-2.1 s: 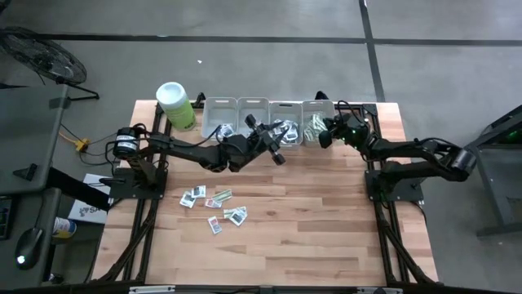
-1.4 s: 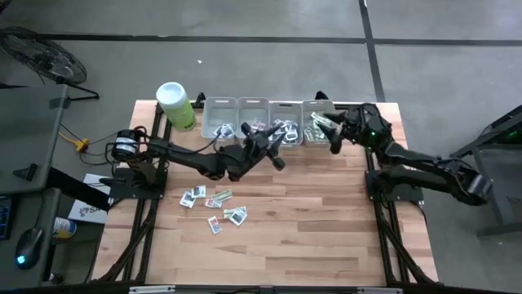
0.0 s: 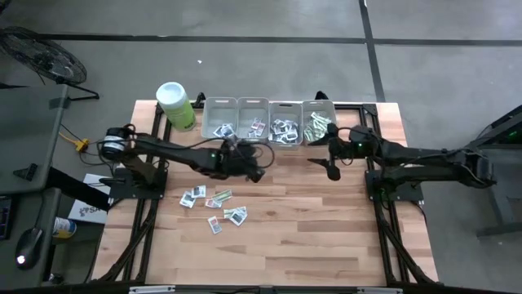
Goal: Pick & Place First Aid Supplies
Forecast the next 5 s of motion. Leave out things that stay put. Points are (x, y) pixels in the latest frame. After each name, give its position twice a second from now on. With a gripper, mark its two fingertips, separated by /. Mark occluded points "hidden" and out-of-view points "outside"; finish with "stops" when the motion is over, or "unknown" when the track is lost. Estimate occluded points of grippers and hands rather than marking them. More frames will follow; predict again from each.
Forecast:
white square wipe packet: (188, 199) (188, 199) (188, 199) (188, 199) (188, 199) (188, 199) (190, 197) (191, 195) (220, 176) (255, 154) (281, 135)
robot's left gripper: (253, 151)/(257, 155) (219, 172)/(223, 177) (198, 183)/(201, 189) (193, 187)/(195, 193) (200, 192)/(201, 199) (200, 195)/(201, 201) (199, 194)/(200, 196) (204, 184)/(204, 184) (231, 177)/(231, 177) (257, 169)/(257, 169) (283, 131)/(283, 131)
robot's right gripper: (306, 159)/(307, 146) (304, 164)/(304, 151) (301, 177)/(302, 164) (302, 190)/(303, 178) (301, 193)/(303, 181) (302, 198)/(303, 185) (306, 207)/(306, 194) (306, 206)/(307, 193) (304, 195)/(308, 182) (305, 188)/(309, 176) (306, 179)/(313, 167)

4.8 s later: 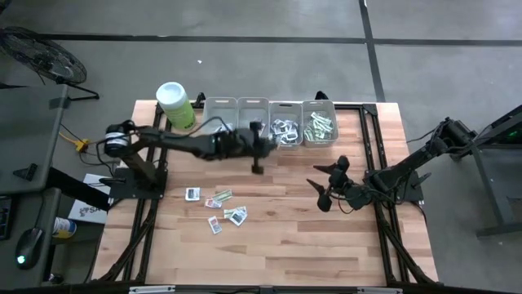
white square wipe packet: (277, 140) (289, 126) (290, 128) stops
robot's left gripper: (277, 147)/(277, 147) (290, 125)/(290, 125) (286, 124)/(286, 124) (284, 123)/(285, 124) (280, 121)/(284, 125) (244, 119)/(248, 124) (212, 125)/(216, 129) (191, 180)/(193, 185) (191, 192)/(191, 198) (192, 191)/(192, 202) (194, 193)/(195, 201)

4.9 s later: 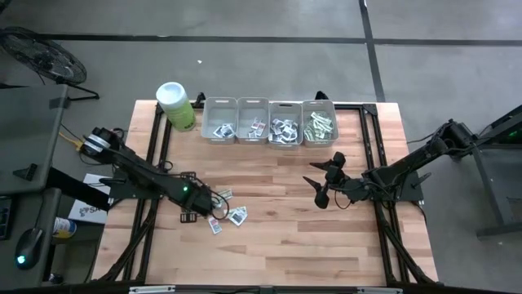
robot's left gripper: (193, 194)/(193, 203) (192, 194)/(193, 200) (191, 196)/(191, 197) (207, 192)/(207, 192) (228, 183)/(228, 183) (250, 173)/(250, 173) (272, 149)/(272, 149) (278, 122)/(278, 122) (285, 119)/(285, 119) (284, 121)/(287, 124) (268, 129)/(270, 133)
robot's right gripper: (302, 177)/(308, 165) (302, 177)/(308, 165) (302, 178)/(308, 165) (308, 161)/(318, 151) (306, 171)/(312, 160) (305, 176)/(310, 164) (309, 164)/(318, 153) stops

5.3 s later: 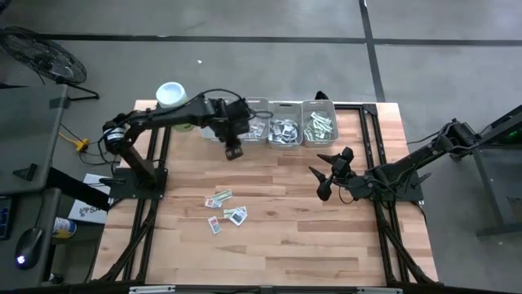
green wrapped bandage: (222, 196) (222, 196) (222, 196) (222, 196) (222, 196) (222, 196) (222, 196) (226, 195) (232, 194) hidden (285, 158)
robot's left gripper: (238, 143)/(239, 148) (224, 166)/(225, 172) (224, 179)/(225, 185) (226, 186)/(228, 192) (229, 189)/(229, 194) (228, 189)/(228, 195) (225, 192)/(226, 198) (225, 194)/(226, 195) (237, 186)/(237, 186) (269, 167)/(269, 167) (289, 150)/(289, 150)

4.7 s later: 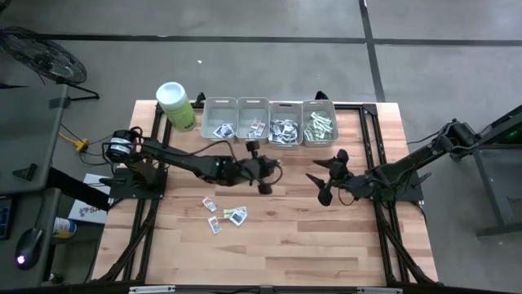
green wrapped bandage: hidden (285, 158) (285, 158) (285, 158) (288, 155) (301, 141) (312, 130) (316, 128) (320, 127) stops
robot's left gripper: (278, 161)/(278, 161) (290, 150)/(290, 150) (291, 150)/(291, 150) (290, 150)/(290, 150) (288, 146)/(290, 150) (271, 130)/(279, 141) (266, 139)/(272, 149) (249, 154)/(255, 164) (246, 158)/(252, 167) (242, 168)/(247, 178) (218, 178)/(223, 188)
robot's right gripper: (306, 174)/(312, 162) (296, 170)/(302, 158) (283, 166)/(287, 153) (279, 160)/(282, 153) (280, 157)/(280, 157) (295, 142)/(295, 142) (316, 125)/(316, 125) (321, 126)/(321, 126) (321, 127)/(322, 126) (318, 119)/(323, 116) (312, 139)/(315, 133)

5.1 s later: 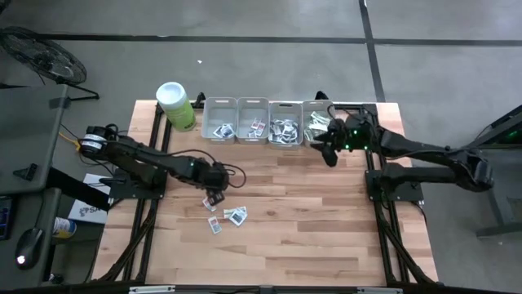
robot's left gripper: (214, 179)/(219, 188) (205, 190)/(210, 199) (203, 190)/(209, 199) (203, 190)/(209, 199) (203, 193)/(208, 202) (203, 199)/(208, 207) (205, 202)/(206, 204) (207, 200)/(207, 200) (224, 187)/(224, 187) (240, 159)/(240, 159) (248, 124)/(248, 124)
robot's right gripper: (310, 143)/(313, 138) (306, 157)/(309, 150) (306, 168)/(308, 160) (305, 175)/(307, 167) stops

